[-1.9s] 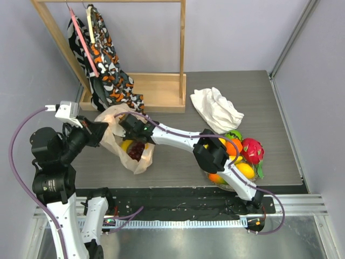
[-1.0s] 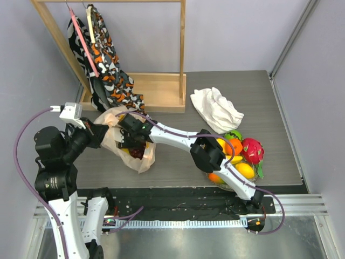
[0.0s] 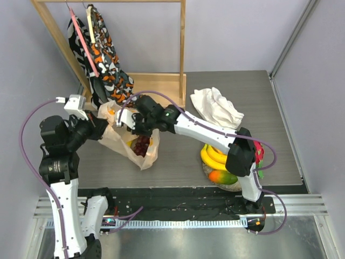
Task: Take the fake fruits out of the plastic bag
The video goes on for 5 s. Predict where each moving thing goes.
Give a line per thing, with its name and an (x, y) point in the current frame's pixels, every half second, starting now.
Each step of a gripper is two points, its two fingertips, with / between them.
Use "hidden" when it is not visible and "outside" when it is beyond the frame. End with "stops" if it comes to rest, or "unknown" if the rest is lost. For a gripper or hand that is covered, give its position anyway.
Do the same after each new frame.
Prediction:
translucent plastic bag: (129, 135) (130, 131) (137, 121) (150, 130) (150, 136) (146, 137) (146, 137) (145, 137) (144, 136) (145, 135) (146, 129)
single yellow banana: (135, 143) hidden hidden (148, 144) (148, 147) hidden hidden hidden hidden hidden (156, 149)
bunch of dark red grapes: (141, 145) (145, 141) hidden (158, 142) (158, 143) hidden hidden hidden (161, 145) (164, 139) (163, 132)
robot's left gripper: (108, 119)/(108, 119) (104, 118)/(104, 118) (102, 98)/(102, 98) (113, 126)/(113, 126) (113, 138)/(113, 138) (112, 136)/(112, 136) (112, 137)/(112, 137) (112, 138)/(112, 138) (109, 134)/(109, 134) (112, 138)/(112, 138) (112, 134)/(112, 134)
robot's right gripper: (137, 133)/(137, 133) (139, 141)/(140, 139) (171, 118)/(172, 116) (186, 141)/(187, 135) (150, 146)/(150, 142) (148, 152)/(148, 150) (145, 151)/(146, 144) (148, 149)/(151, 140) (152, 147)/(153, 141) (153, 142)/(154, 140) (159, 146)/(159, 143)

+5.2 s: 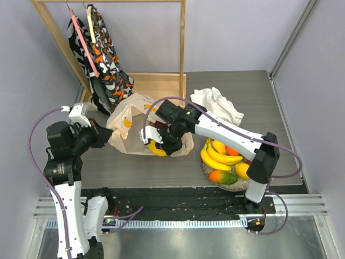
single yellow banana: (156, 149) (181, 149) (218, 158) (219, 159) (218, 160) (218, 162) (220, 164) stops
robot's left gripper: (112, 130)/(112, 130) (112, 123)/(112, 123) (111, 122)/(111, 122) (111, 121)/(111, 121) (111, 121)/(111, 121) (111, 120)/(111, 120) (112, 124)/(112, 124) (112, 128)/(112, 128) stops
robot's right gripper: (167, 153)/(167, 151) (209, 161)/(208, 158) (235, 163)/(233, 161) (239, 166)/(237, 164) (245, 172)/(235, 163) (199, 139)/(196, 125) (149, 135)/(150, 130) (159, 127)/(164, 121) (158, 130)/(163, 125) (159, 130)/(159, 130) (158, 135)/(166, 129)

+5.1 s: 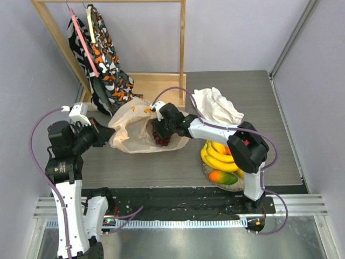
single yellow banana: (221, 165) (221, 165) (221, 165) (221, 165) (221, 165) (221, 165) (221, 165) (221, 165) (221, 169) (220, 176) (220, 177)
bunch of dark red grapes: (161, 134) (159, 133) (160, 134) (168, 133) (213, 119) (216, 135) (219, 144) (224, 149) (228, 159) (229, 164) (227, 164)
orange and green mango: (223, 178) (223, 178) (223, 178) (223, 178) (223, 178) (223, 178) (223, 178) (223, 178) (223, 182) (221, 192) (220, 196)
robot's left gripper: (114, 129)/(114, 129) (114, 128)/(114, 128) (114, 124)/(114, 124) (114, 123)/(114, 123) (112, 122)/(112, 122) stops
robot's right gripper: (158, 135)/(166, 129) (160, 134)/(160, 134) (156, 133)/(156, 132) (159, 126)/(159, 126) (209, 113)/(209, 113) (217, 135)/(217, 134) (220, 137)/(220, 137) (224, 135)/(224, 135) (227, 145)/(227, 145) (229, 149)/(229, 148) (228, 153)/(231, 138)

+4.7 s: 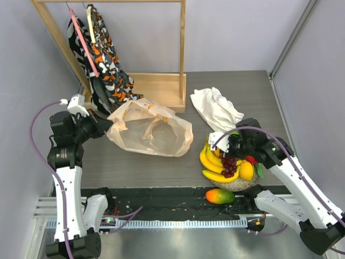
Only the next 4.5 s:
orange and green mango: (220, 196) (220, 196) (220, 196) (220, 196) (228, 175) (238, 149) (245, 148) (246, 155) stops
robot's left gripper: (112, 121)/(112, 121) (112, 121)/(112, 121) (111, 121)/(111, 121) (111, 122)/(111, 122) (111, 121)/(111, 121) (112, 120)/(112, 120) (112, 120)/(112, 120) (112, 120)/(112, 120) (112, 119)/(112, 119) (103, 120)/(118, 116)
robot's right gripper: (228, 150)/(229, 146) (221, 156)/(223, 137) (223, 201)/(211, 183) (221, 201)/(211, 186) (216, 193)/(210, 184) (224, 140)/(226, 130) (241, 147)/(244, 140) (239, 153)/(245, 140) (239, 140)/(247, 125) (226, 101)/(245, 93)

